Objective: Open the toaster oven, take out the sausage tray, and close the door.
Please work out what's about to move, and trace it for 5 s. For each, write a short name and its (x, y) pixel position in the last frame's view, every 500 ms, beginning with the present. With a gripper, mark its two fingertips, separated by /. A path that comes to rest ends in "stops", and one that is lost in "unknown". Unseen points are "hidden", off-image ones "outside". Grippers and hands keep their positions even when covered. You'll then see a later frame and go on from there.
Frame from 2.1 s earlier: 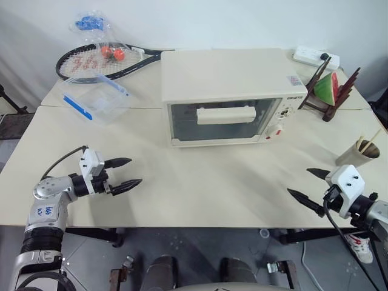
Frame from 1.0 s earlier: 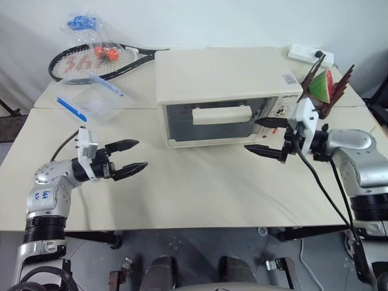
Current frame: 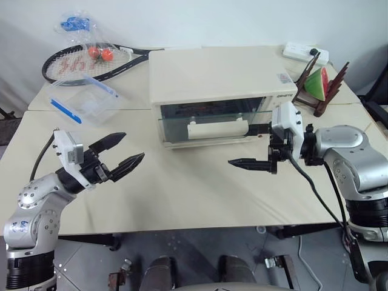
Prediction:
glass oven door with white handle: (212, 129) (214, 136) (216, 142) (222, 147) (224, 153) (219, 167) (215, 168) (211, 169) stops
metal baking tray: (202, 105) (203, 105) (204, 105) (210, 105) (212, 105) (212, 105) (206, 105) (202, 106) stops
left gripper: (126, 133)/(145, 153) (145, 129)/(155, 140) (167, 127)/(168, 129) (179, 141)/(180, 144) (188, 145)/(188, 148) (191, 166)/(190, 169) (190, 156)/(190, 158) (157, 149)/(158, 151) (151, 148)/(152, 149) (152, 144)/(153, 145) (150, 142)/(151, 144)
right gripper: (237, 130)/(228, 161) (235, 141)/(225, 172) (235, 149)/(224, 180) (246, 161)/(235, 189) (278, 178)/(269, 204) (286, 135)/(272, 167) (236, 125)/(219, 144) (221, 115)/(209, 126) (216, 111)/(212, 122) (215, 110)/(213, 117) (213, 115)/(212, 117)

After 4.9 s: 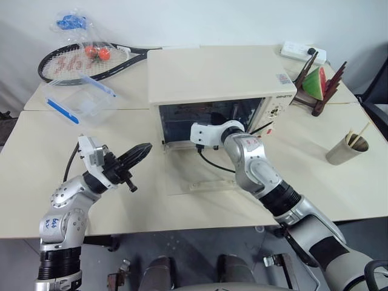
metal baking tray: (201, 107) (202, 113) (205, 124) (207, 134) (210, 144) (209, 151) (210, 152) (210, 154) (207, 160) (203, 165) (163, 180)
red sausage: hidden (192, 105) (192, 112) (193, 135) (194, 157) (193, 175) (194, 177) (195, 178) (191, 184) (187, 189) (146, 206)
red sausage: hidden (209, 100) (212, 106) (213, 114) (214, 122) (214, 131) (220, 146) (227, 160) (221, 168) (215, 175) (178, 188)
left gripper: (151, 144)/(152, 145) (144, 135)/(145, 137) (127, 127)/(143, 138) (140, 136)/(150, 145) (153, 145)/(157, 151) (162, 153)/(163, 157) (171, 155)/(172, 159) (180, 158)/(180, 161) (177, 163)/(177, 166) (173, 169)/(173, 171) (133, 184)/(133, 187)
right gripper: (213, 113)/(212, 115) (213, 123)/(212, 125) (216, 135)/(215, 136) (219, 145)/(218, 147) (222, 155)/(221, 157) (223, 162)/(222, 164) (224, 163)/(223, 166) (226, 165)/(224, 167) (223, 174)/(223, 189) (221, 182)/(222, 213) (250, 172)/(249, 206)

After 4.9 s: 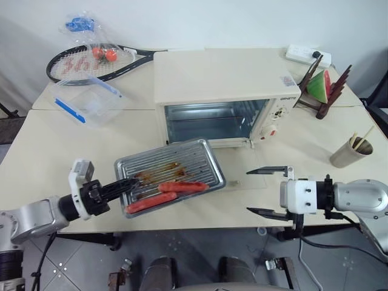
glass oven door with white handle: (215, 168) (214, 168) (212, 169) (216, 162) (216, 145) (215, 126) (213, 123) (218, 123) (229, 124) (233, 125) (221, 124)
metal baking tray: (170, 177) (135, 190) (106, 191) (99, 191) (107, 195) (119, 202) (162, 195) (208, 194) (226, 184) (228, 183) (220, 183)
red sausage: (152, 202) (125, 218) (110, 218) (108, 216) (114, 218) (121, 227) (148, 219) (186, 213) (203, 199) (210, 198) (206, 192)
red sausage: (184, 187) (155, 193) (131, 187) (125, 184) (133, 189) (144, 197) (181, 199) (223, 208) (239, 199) (243, 196) (237, 190)
left gripper: (139, 181)/(139, 183) (107, 199)/(109, 202) (85, 208)/(87, 210) (81, 210)/(83, 212) (88, 212)/(90, 214) (98, 216)/(100, 218) (133, 200)/(133, 203) (176, 191)/(176, 193) (195, 179)/(194, 182) (203, 174)/(196, 178) (197, 171)/(190, 175)
right gripper: (246, 173)/(246, 208) (265, 168)/(263, 198) (267, 182)/(266, 190) (252, 174)/(252, 176) (246, 153)/(248, 156) (246, 133)/(246, 136) (254, 153)/(253, 158) (274, 164)/(270, 189) (287, 166)/(279, 196) (290, 161)/(280, 192) (290, 160)/(280, 191)

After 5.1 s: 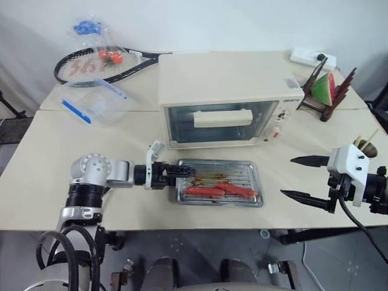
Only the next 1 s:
left gripper: (195, 171)/(188, 174) (153, 172)/(149, 175) (127, 170)/(132, 196)
right gripper: (290, 160)/(280, 191) (288, 159)/(281, 190) (283, 157)/(273, 183)

